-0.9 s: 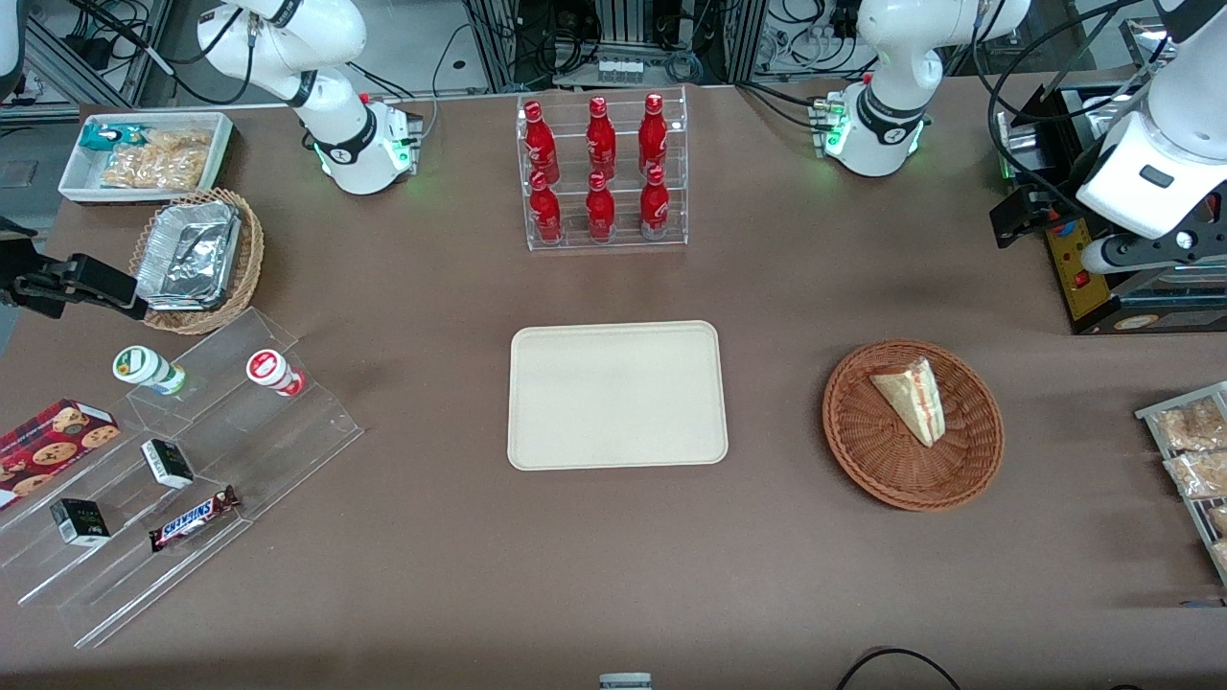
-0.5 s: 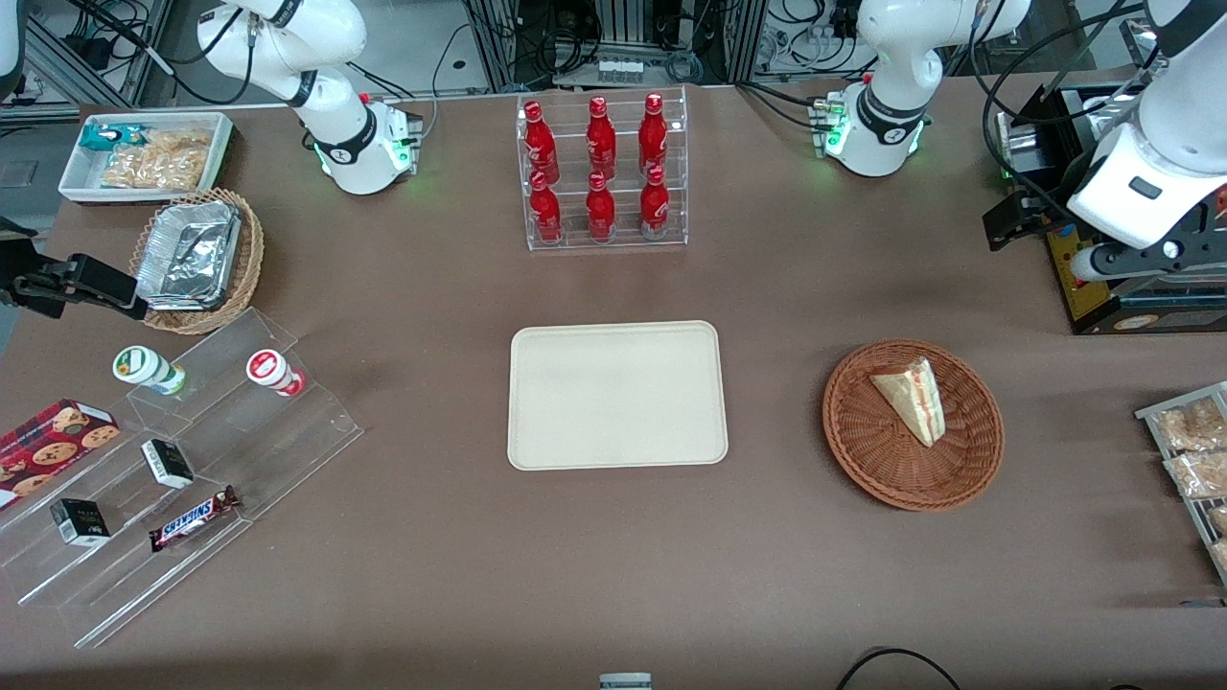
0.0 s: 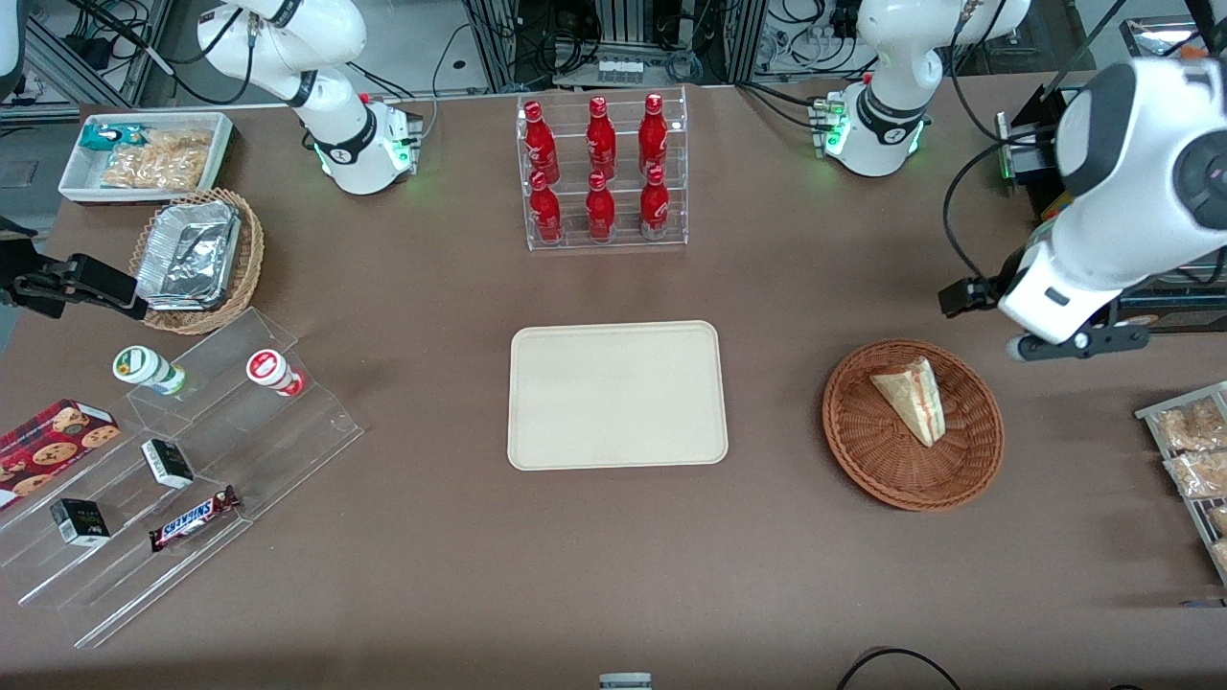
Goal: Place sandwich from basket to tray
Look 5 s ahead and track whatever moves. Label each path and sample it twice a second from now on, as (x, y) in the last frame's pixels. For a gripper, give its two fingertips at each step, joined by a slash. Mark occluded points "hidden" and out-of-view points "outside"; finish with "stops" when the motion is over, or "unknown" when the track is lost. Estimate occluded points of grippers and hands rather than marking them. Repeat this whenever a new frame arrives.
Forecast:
wrapped triangular sandwich: (913, 399) (913, 399) (913, 400) (913, 404) (907, 408) (842, 408) (699, 381) (627, 387) (619, 396) stops
gripper: (951, 310)/(1020, 302) (908, 366)/(963, 349) (890, 397)/(937, 374) (883, 398)/(924, 373) (898, 397)/(916, 386) (855, 393)/(866, 391) (694, 345)/(703, 345) (624, 361)/(633, 361) (616, 377)/(628, 377) (605, 404)/(655, 398) (684, 417)/(745, 399)

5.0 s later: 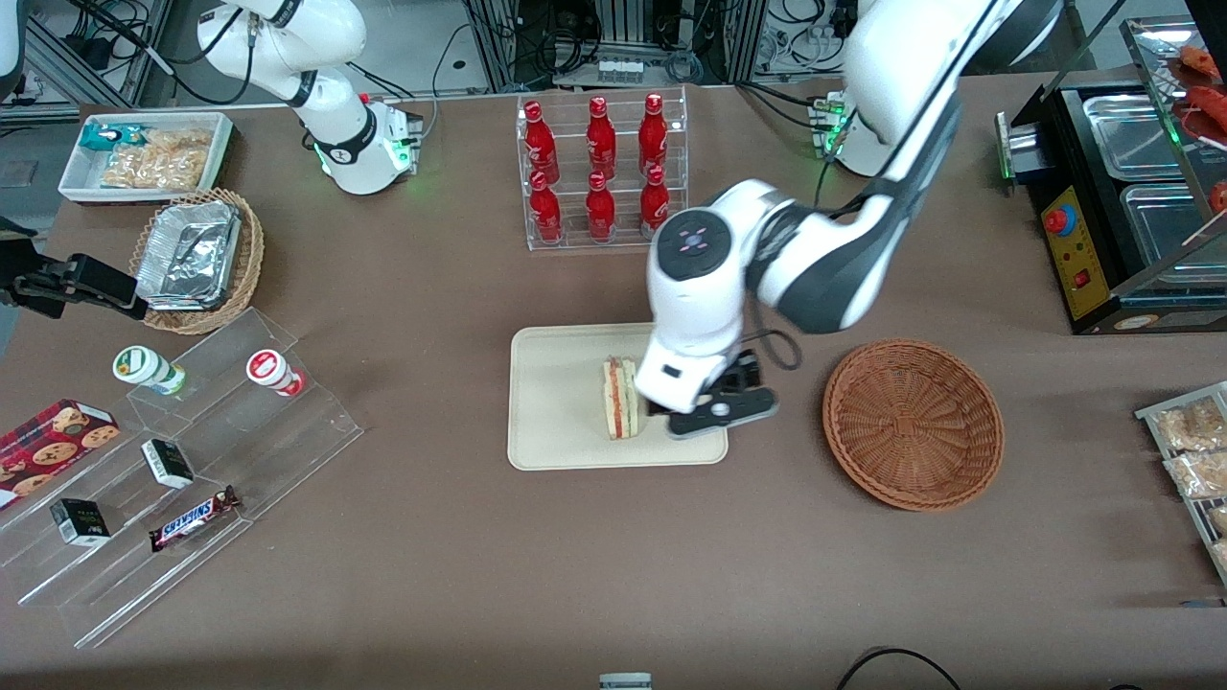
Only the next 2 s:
gripper: (674, 417)/(734, 400) (838, 388)/(908, 371) (955, 315)/(1032, 305) (973, 257)/(1054, 250) (963, 256)/(1044, 251)

